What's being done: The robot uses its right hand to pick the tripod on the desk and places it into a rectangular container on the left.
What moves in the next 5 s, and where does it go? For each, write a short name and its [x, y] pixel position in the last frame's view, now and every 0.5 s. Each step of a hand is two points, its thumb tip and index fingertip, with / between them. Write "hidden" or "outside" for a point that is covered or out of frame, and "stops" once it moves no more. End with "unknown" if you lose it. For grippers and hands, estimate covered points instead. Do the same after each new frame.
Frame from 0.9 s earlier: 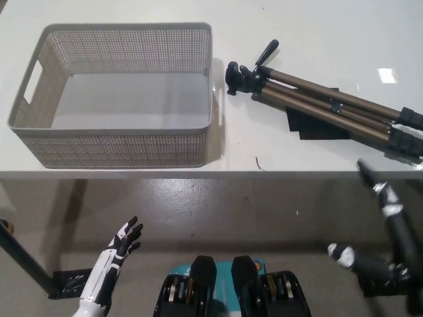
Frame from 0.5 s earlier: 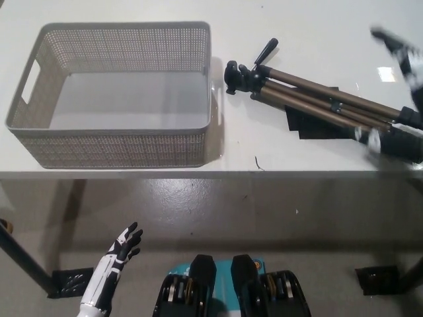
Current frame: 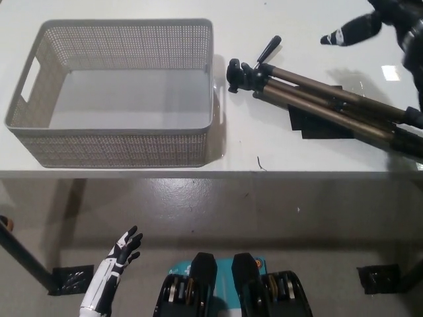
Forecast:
bronze and black folded tripod: [337, 108] [337, 108] [337, 108] [338, 109] [340, 116] [354, 110] [360, 92] [357, 77] [331, 40] [299, 8] [211, 40]
left robot hand: [139, 243]/[136, 227] [139, 245]/[135, 229] [139, 250]/[135, 234] [139, 252]/[135, 236] [141, 254]/[135, 239] [142, 256]/[137, 241] [142, 257]/[137, 242] [142, 258]/[137, 242] [142, 260]/[137, 245] [141, 269]/[137, 254] [145, 271]/[140, 256]
right robot hand: [322, 41]/[344, 0] [311, 63]/[312, 9] [295, 99]/[292, 50] [297, 125]/[290, 72] [306, 132]/[305, 82] [311, 115]/[330, 81] [334, 85]/[359, 57] [344, 56]/[361, 42] [323, 7]/[344, 0] [296, 0]/[317, 0] [176, 6]/[188, 0]

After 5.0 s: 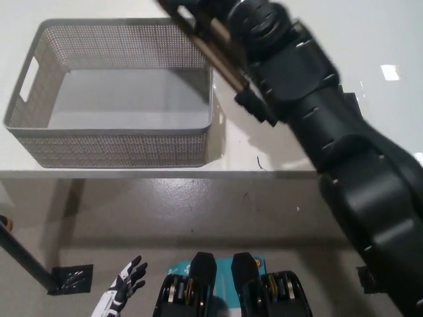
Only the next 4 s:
bronze and black folded tripod: [211, 40] [204, 60] [200, 73] stops
left robot hand: [145, 271]/[140, 256] [151, 268]/[146, 253] [156, 266]/[152, 251] [160, 267]/[157, 251] [161, 270]/[158, 254] [161, 272]/[158, 256] [159, 270]/[156, 254] [155, 266]/[152, 250] [153, 264]/[151, 248]
right robot hand: [176, 6]/[188, 0] [166, 36]/[177, 0] [161, 55]/[170, 0] outside outside [366, 186]/[415, 115] [329, 257]/[373, 182] [305, 273]/[312, 241] [304, 269]/[303, 248]

